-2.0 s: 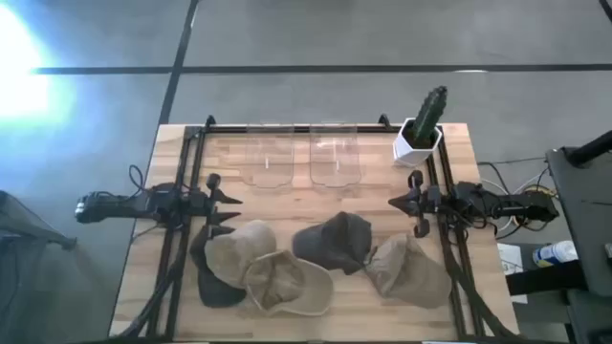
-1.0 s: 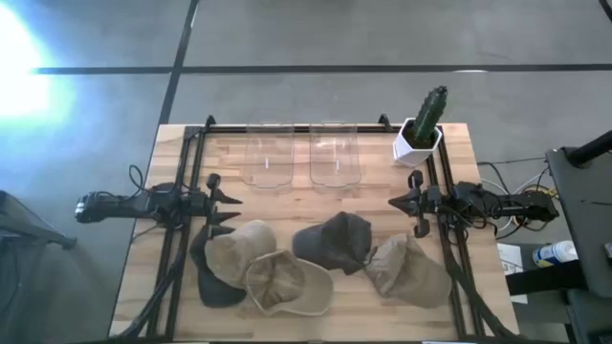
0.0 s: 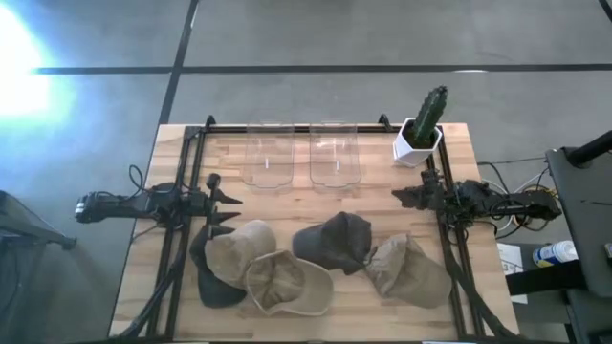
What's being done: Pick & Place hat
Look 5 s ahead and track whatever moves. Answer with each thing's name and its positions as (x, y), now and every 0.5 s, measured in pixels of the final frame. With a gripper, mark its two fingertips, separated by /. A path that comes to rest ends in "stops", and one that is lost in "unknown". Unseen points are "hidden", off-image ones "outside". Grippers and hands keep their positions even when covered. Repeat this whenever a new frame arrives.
khaki baseball cap: (407, 270) (407, 270) (407, 270) (407, 270) (382, 248) (381, 241) (379, 240) (375, 234) (369, 225) (361, 206) (354, 157)
dark grey baseball cap: (334, 243) (334, 243) (334, 243) (334, 243) (318, 227) (312, 225) (311, 225) (309, 224) stops
robot's right gripper: (392, 192)/(392, 192) (383, 233)/(383, 233) (430, 267)/(430, 267) (428, 298)/(429, 296) (366, 280)/(373, 274) (394, 294)/(403, 290) (393, 280)/(403, 278) (382, 257)/(390, 254) (373, 232)/(381, 231) (373, 229)/(373, 229) (375, 168)/(375, 168)

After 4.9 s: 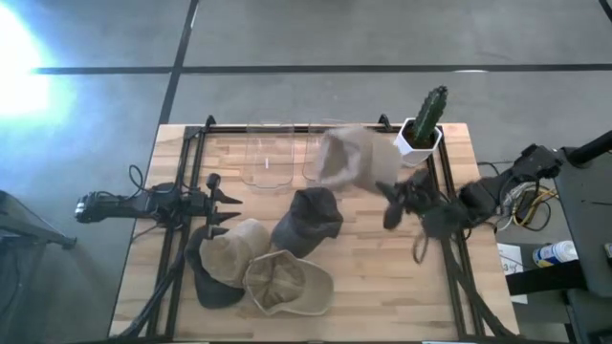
khaki baseball cap: (357, 159) (341, 153) (331, 156) stops
tan baseball cap: (289, 284) (289, 284) (289, 284) (289, 284) (289, 284) (289, 284) (289, 284) (289, 284) (287, 281) (286, 280) (307, 213)
robot's right gripper: (377, 182)/(377, 182) (352, 159)/(352, 159) (341, 168)/(343, 167) (345, 162)/(353, 157) (343, 242)/(346, 234) (328, 298)/(328, 286) (320, 318)/(316, 305) (310, 320)/(309, 306) (307, 310)/(307, 298) (310, 299)/(310, 298) (324, 245)/(325, 244)

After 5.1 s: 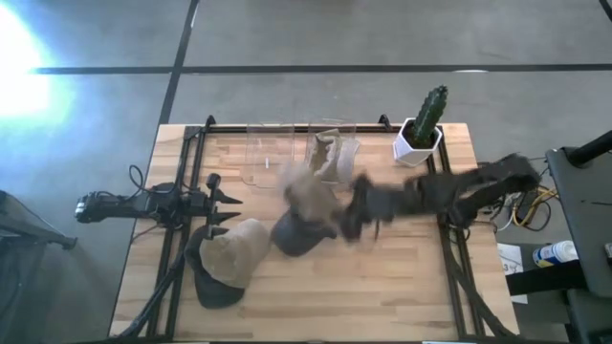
tan baseball cap: (312, 196) (335, 153) (336, 152) (337, 151) (338, 150) (339, 151) (339, 150) (338, 151) (338, 153) (340, 154) (342, 157)
robot's left gripper: (243, 205)/(241, 214) (243, 205)/(241, 214) (243, 205)/(241, 214) (243, 205)/(241, 214) (235, 195)/(231, 201) (239, 192)/(237, 195) (257, 221)/(258, 223) (261, 217)/(264, 220) (250, 216)/(255, 219) stops
robot's right gripper: (331, 217)/(331, 217) (346, 157)/(346, 157) (327, 152)/(327, 152) (333, 146)/(334, 147) (334, 141)/(337, 143) (330, 138)/(338, 140) (336, 137)/(347, 137) (317, 131)/(328, 128) (268, 157)/(278, 152) (308, 160)/(319, 153) (332, 153)/(342, 143)

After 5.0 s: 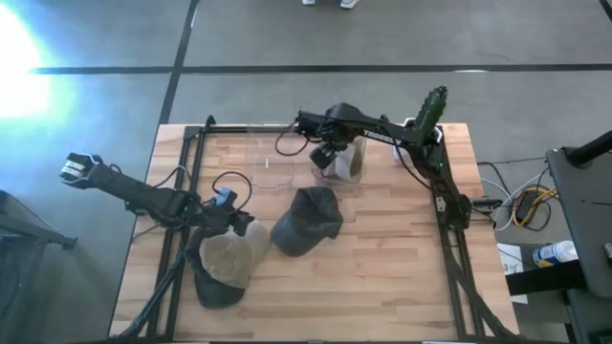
dark grey baseball cap: (306, 222) (307, 223) (307, 223) (307, 223) (313, 223) (321, 222) (329, 223) (319, 196) (289, 149) (272, 140) (267, 143)
robot's left gripper: (250, 214)/(255, 217) (262, 221)/(265, 224) (268, 239)/(268, 248) (277, 239)/(276, 248) (280, 237)/(279, 245) (297, 232)/(297, 240) (311, 223)/(311, 224) (297, 213)/(297, 214) (244, 144)/(244, 144) (242, 148)/(242, 148) (254, 150)/(254, 150)
robot's right gripper: (332, 153)/(342, 143) (348, 159)/(356, 149) (336, 149)/(344, 138) (336, 143)/(344, 132) (336, 143)/(344, 132) (334, 142)/(343, 131) (334, 142)/(342, 131) (337, 127)/(346, 116) (339, 119)/(349, 108) (348, 120)/(358, 109) (347, 120)/(358, 110)

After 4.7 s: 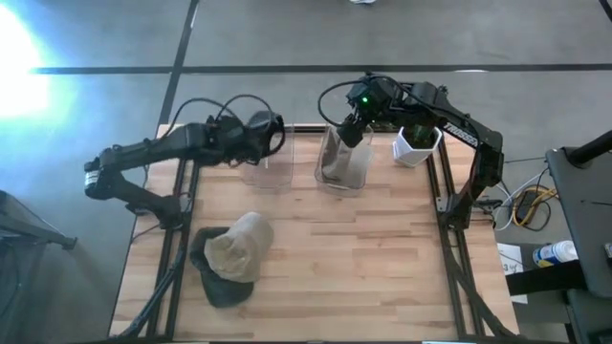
beige baseball cap: (239, 247) (239, 247) (239, 247) (239, 247) (239, 247) (250, 248) (263, 248) (276, 248) (286, 247) (290, 248) (297, 242)
dark grey baseball cap: (265, 137) (269, 147) (273, 157) stops
black baseball cap: (222, 267) (222, 267) (222, 267) (222, 267) (222, 267) (231, 263) (243, 259) (255, 255) (263, 249) (270, 252) (277, 244)
robot's left gripper: (238, 141)/(239, 141) (260, 155)/(260, 155) (270, 160)/(277, 164) (270, 154)/(278, 161) (254, 217)/(259, 226) (232, 251)/(240, 257) (256, 262)/(261, 270) (276, 251)/(278, 261) (284, 242)/(286, 251) (294, 247)/(295, 256) (300, 235)/(302, 243)
robot's right gripper: (348, 120)/(358, 109) (347, 122)/(358, 112) (349, 125)/(360, 115) (352, 128)/(362, 117) (342, 164)/(349, 155) (312, 223)/(317, 215) (312, 232)/(319, 226) (313, 244)/(319, 239) (321, 241)/(329, 236) (319, 242)/(325, 237) (317, 244)/(321, 241)

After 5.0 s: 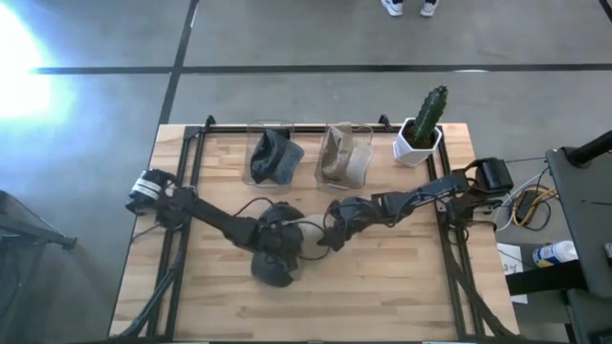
beige baseball cap: (297, 242) (311, 190) (340, 150) (346, 149) (343, 153) stops
robot's left gripper: (300, 235)/(302, 243) (277, 228)/(282, 237) (273, 215)/(279, 222) (274, 216)/(280, 224) (274, 215)/(280, 223) (261, 241)/(266, 248) (246, 263)/(250, 269) (252, 285)/(258, 285) (264, 272)/(269, 271) (267, 262)/(271, 262) (258, 239)/(258, 239)
robot's right gripper: (317, 244)/(321, 241) (324, 223)/(324, 223) (359, 157)/(359, 157) (354, 163)/(354, 163) (348, 174)/(349, 174) (349, 164)/(354, 162) (336, 194)/(340, 186) (300, 228)/(304, 222) (298, 251)/(302, 247) (289, 262)/(292, 257) (285, 244)/(287, 238)

